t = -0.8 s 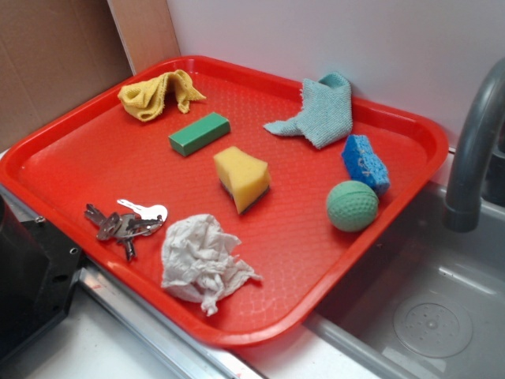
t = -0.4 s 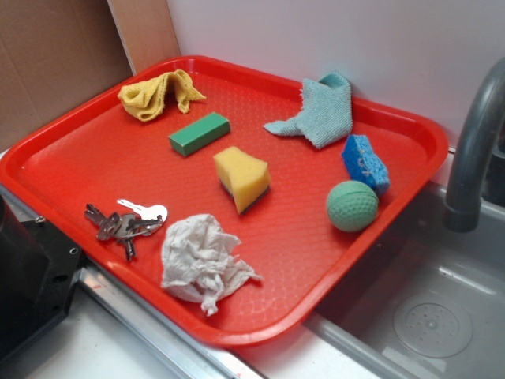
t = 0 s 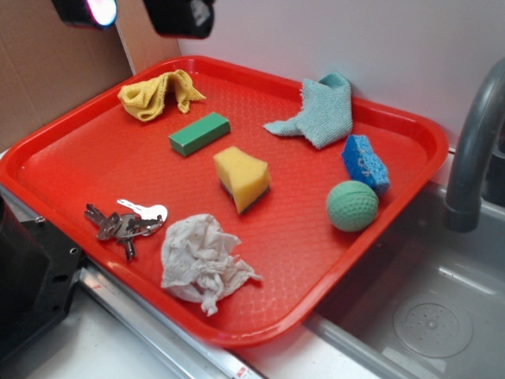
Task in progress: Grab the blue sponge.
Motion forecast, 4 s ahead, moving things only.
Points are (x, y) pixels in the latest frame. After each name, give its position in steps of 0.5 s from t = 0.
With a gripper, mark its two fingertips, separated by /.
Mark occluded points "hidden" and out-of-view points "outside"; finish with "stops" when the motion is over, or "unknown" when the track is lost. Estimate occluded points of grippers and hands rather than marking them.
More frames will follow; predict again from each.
blue sponge: (365, 165) (365, 165) (365, 165) (366, 165) (367, 163) (343, 164) (302, 167) (221, 98) (140, 29)
yellow sponge: (242, 178) (242, 178) (242, 178) (242, 178) (242, 178) (242, 179) (241, 179) (228, 185) (215, 191)
robot's right gripper: (124, 35)/(195, 36) (144, 37)/(222, 31) (236, 73)/(306, 71) (306, 131)/(376, 132) (349, 158)/(418, 165) (308, 180)/(369, 183) (290, 189)/(324, 192) (200, 116)/(232, 122) (117, 22)/(151, 29)

